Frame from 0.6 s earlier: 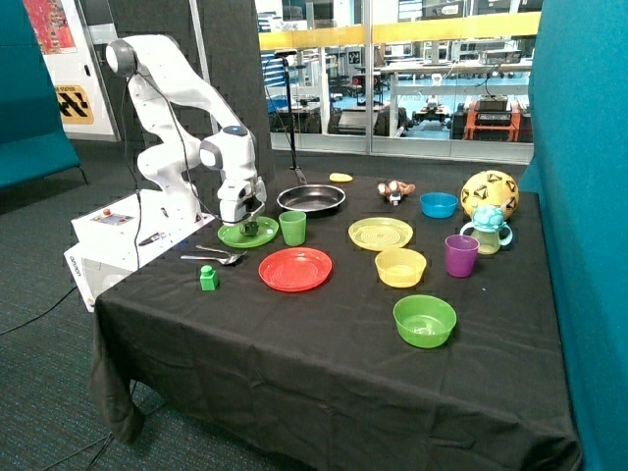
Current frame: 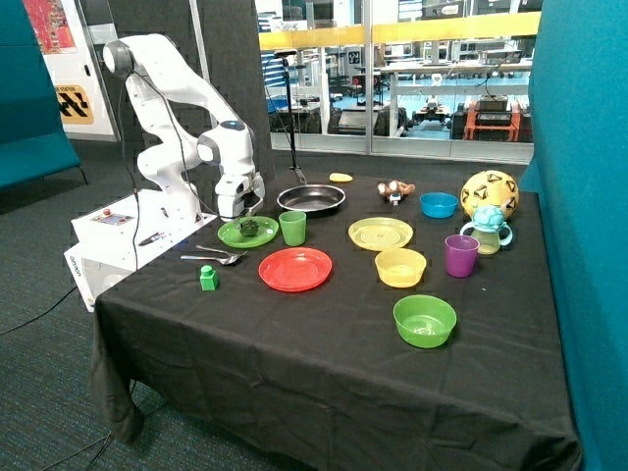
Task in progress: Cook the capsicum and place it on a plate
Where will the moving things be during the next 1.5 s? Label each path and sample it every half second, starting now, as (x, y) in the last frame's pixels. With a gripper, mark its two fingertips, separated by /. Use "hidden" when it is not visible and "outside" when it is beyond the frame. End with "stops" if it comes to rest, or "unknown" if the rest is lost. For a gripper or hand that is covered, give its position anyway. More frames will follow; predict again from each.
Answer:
gripper: (241, 228)/(253, 217) (241, 218)/(253, 207) (244, 206)/(255, 196) (250, 198)/(259, 189)

